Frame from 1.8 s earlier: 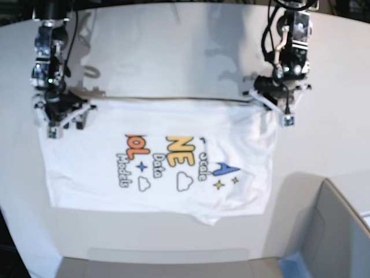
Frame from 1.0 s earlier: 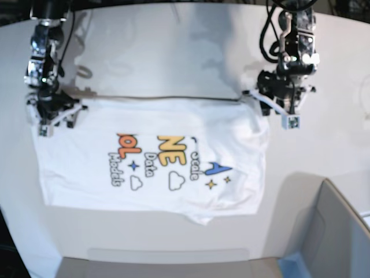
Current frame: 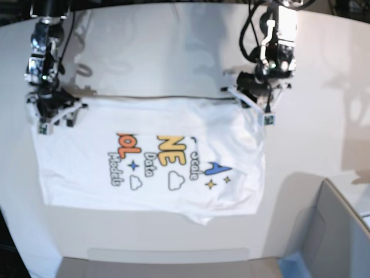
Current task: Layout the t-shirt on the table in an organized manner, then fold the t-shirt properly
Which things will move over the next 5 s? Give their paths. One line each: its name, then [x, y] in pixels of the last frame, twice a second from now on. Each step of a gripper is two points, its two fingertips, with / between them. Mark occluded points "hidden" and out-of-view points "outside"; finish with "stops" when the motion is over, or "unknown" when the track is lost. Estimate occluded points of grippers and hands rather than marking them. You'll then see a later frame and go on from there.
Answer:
white printed t-shirt: [151, 155] [150, 155] [150, 155] [150, 155] [149, 155] [148, 156] [147, 156] [145, 156] [145, 156] [145, 156] [143, 153]
robot's left gripper: [242, 104]/[237, 104] [261, 111]/[258, 112] [276, 116]/[273, 116] [260, 105]/[245, 106] [247, 105]/[243, 105] [256, 109]/[253, 109] [282, 127]/[280, 127] [283, 127]/[281, 127] [281, 112]/[267, 115] [277, 107]/[271, 115] [263, 109]/[260, 119]
robot's right gripper: [68, 121]/[56, 119] [67, 121]/[55, 118] [67, 121]/[55, 118] [67, 121]/[55, 118] [67, 121]/[55, 118] [62, 122]/[49, 120] [60, 123]/[48, 120] stops

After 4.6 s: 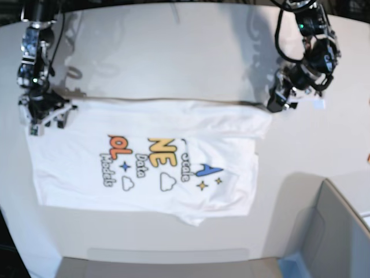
white printed t-shirt: [145, 156] [143, 153] [141, 150] [147, 142] [164, 129] [168, 116] [167, 108] [167, 107] [169, 104] stops
robot's left gripper: [270, 106]/[266, 115] [260, 114]/[258, 123] [254, 118]/[252, 124] [265, 118]/[265, 119] [276, 88]/[275, 89] [286, 69]/[286, 71] [287, 65]/[286, 66] [283, 63]/[282, 64] [307, 55]/[306, 60] [318, 93]/[315, 102] [279, 145]/[270, 153]
robot's right gripper: [58, 121]/[46, 118] [58, 121]/[46, 118] [58, 121]/[46, 118] [46, 105]/[34, 100] [64, 105]/[52, 101] [61, 90]/[49, 88] [63, 79]/[50, 77] [81, 96]/[68, 95] [79, 98]/[66, 97] stops

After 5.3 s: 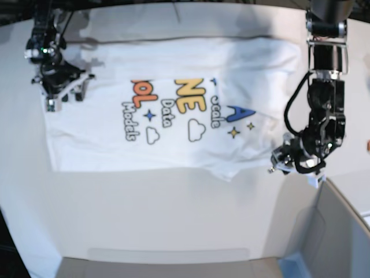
white printed t-shirt: [167, 104] [166, 103] [166, 103] [165, 103] [164, 103] [164, 103] [159, 99] stops
robot's left gripper: [277, 156]/[266, 162] [271, 155]/[260, 160] [275, 156]/[263, 160] [272, 156]/[259, 159] [260, 163]/[257, 163] [256, 155]/[253, 155] [238, 99]/[234, 98] [256, 114]/[247, 112] [263, 128]/[245, 126] [257, 123]/[241, 121] [251, 122]/[247, 122]

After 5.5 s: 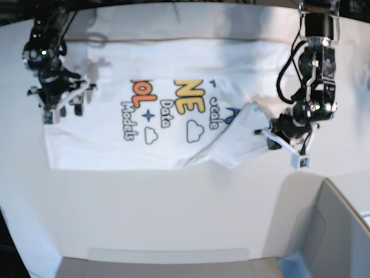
white printed t-shirt: [162, 101] [162, 101] [163, 101] [164, 102] [167, 103] [169, 104] [170, 104] [167, 99] [166, 91] [166, 83] [163, 78]
robot's left gripper: [264, 143]/[262, 143] [262, 145]/[260, 145] [262, 145]/[260, 145] [262, 145]/[260, 145] [263, 149]/[261, 149] [265, 176]/[263, 175] [267, 169]/[265, 168] [278, 149]/[277, 149] [288, 137]/[287, 137] [295, 112]/[295, 113] [288, 93]/[288, 93]
robot's right gripper: [77, 111]/[63, 110] [30, 151]/[18, 147] [44, 157]/[33, 153] [55, 158]/[44, 154] [58, 157]/[58, 157] [63, 148]/[62, 148] [51, 139]/[50, 139] [38, 134]/[37, 133] [43, 121]/[42, 121] [27, 103]/[26, 103] [27, 97]/[26, 97]

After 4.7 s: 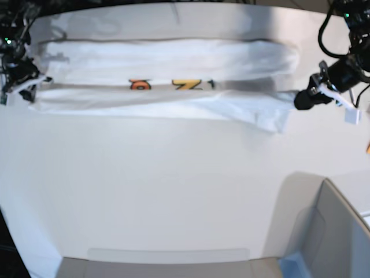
white printed t-shirt: [166, 79] [161, 77] [160, 77] [159, 76] [159, 74] [160, 71] [160, 70] [160, 70] [160, 70] [161, 74] [164, 84]
robot's left gripper: [292, 102]/[292, 102] [288, 87]/[287, 87] [285, 73]/[285, 73] [270, 58]/[269, 59] [271, 44]/[270, 44] [269, 44]/[269, 44] [268, 43]/[267, 43] [275, 38]/[268, 40] [279, 52]/[275, 55] [244, 80]/[240, 81] [255, 108]/[252, 110]
robot's right gripper: [27, 100]/[27, 100] [22, 94]/[21, 93] [21, 94]/[21, 94] [26, 85]/[25, 85] [26, 80]/[26, 80] [27, 76]/[26, 76] [29, 69]/[28, 69] [30, 67]/[29, 67] [30, 68]/[29, 68] [44, 68]/[43, 68] [52, 78]/[51, 78]

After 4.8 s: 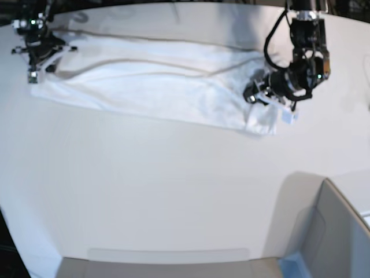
white printed t-shirt: [161, 81] [169, 90] [176, 100] [184, 109] [184, 110] [184, 110] [184, 110] [185, 110] [189, 111] [192, 114] [190, 110]
robot's left gripper: [247, 92]/[244, 94] [269, 126]/[266, 128] [275, 130]/[273, 133] [275, 130]/[273, 133] [276, 130]/[273, 133] [276, 130]/[273, 133] [275, 130]/[273, 133] [276, 127]/[273, 129] [290, 121]/[288, 123] [293, 121]/[291, 123] [287, 122]/[284, 124]
robot's right gripper: [49, 71]/[48, 71] [62, 94]/[61, 94] [71, 81]/[70, 81] [54, 80]/[54, 80] [52, 79]/[51, 79] [60, 70]/[50, 71] [55, 101]/[45, 100] [99, 106]/[89, 107] [65, 112]/[56, 111] [67, 143]/[56, 142] [59, 133]/[50, 131]

